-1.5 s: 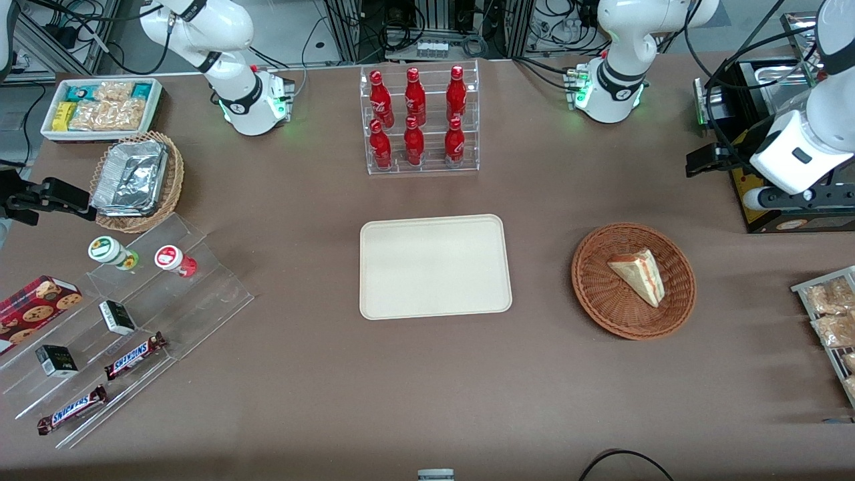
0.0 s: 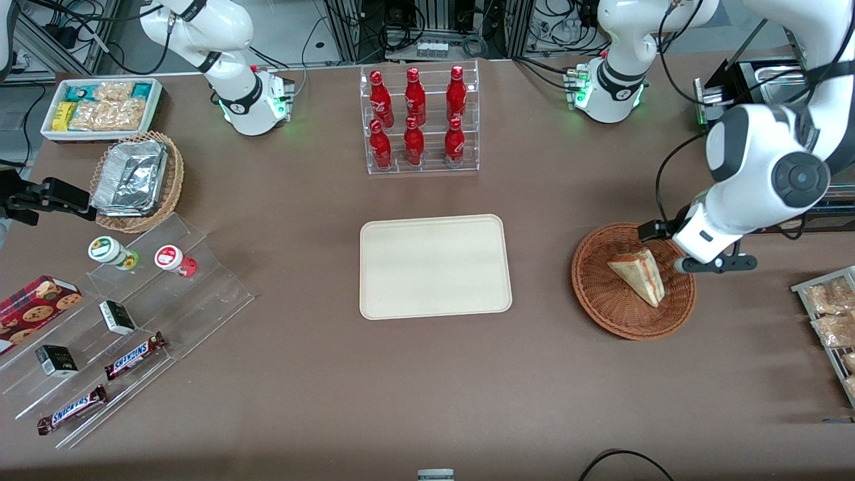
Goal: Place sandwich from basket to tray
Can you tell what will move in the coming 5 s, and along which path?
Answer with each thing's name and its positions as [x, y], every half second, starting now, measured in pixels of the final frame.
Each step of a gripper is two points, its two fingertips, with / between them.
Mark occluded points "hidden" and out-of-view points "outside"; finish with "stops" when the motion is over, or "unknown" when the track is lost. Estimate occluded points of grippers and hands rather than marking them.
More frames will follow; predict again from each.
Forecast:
triangular sandwich: [639, 275] [639, 275] [639, 275] [639, 275] [639, 275] [639, 275] [634, 270] [592, 263] [530, 260] [479, 260] [437, 261]
gripper: [644, 239]/[686, 236] [638, 265]/[672, 248] [635, 273]/[663, 250] [631, 276]/[658, 253] [627, 278]/[652, 255] [630, 273]/[645, 259] [637, 261]/[645, 254] [589, 251]/[596, 248] [518, 238]/[525, 236] [453, 239]/[459, 238] [433, 247]/[440, 246]

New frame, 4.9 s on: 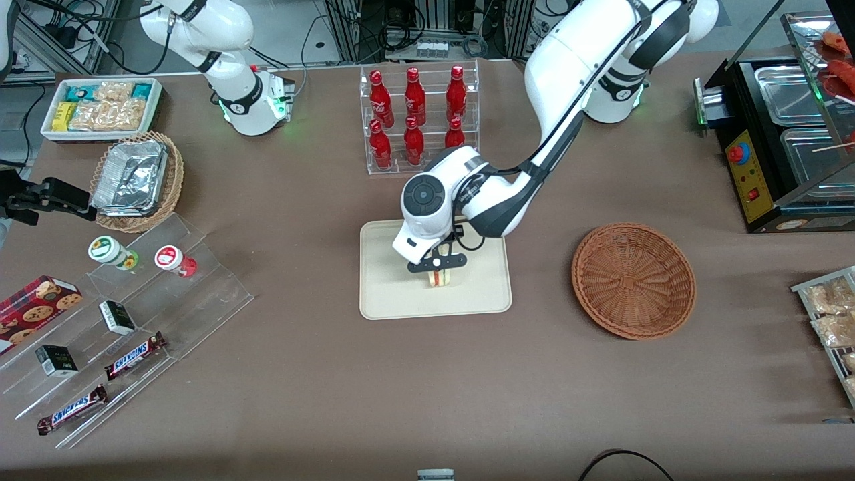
gripper: [434, 245]/[440, 244] [434, 250]/[441, 249] [432, 252]/[445, 250] [419, 257]/[453, 249] [421, 243]/[459, 234] [454, 239]/[496, 233] [513, 238]/[559, 236] [568, 229]/[616, 227] [586, 220]/[635, 217] [632, 208]/[681, 206] [660, 189]/[710, 188]

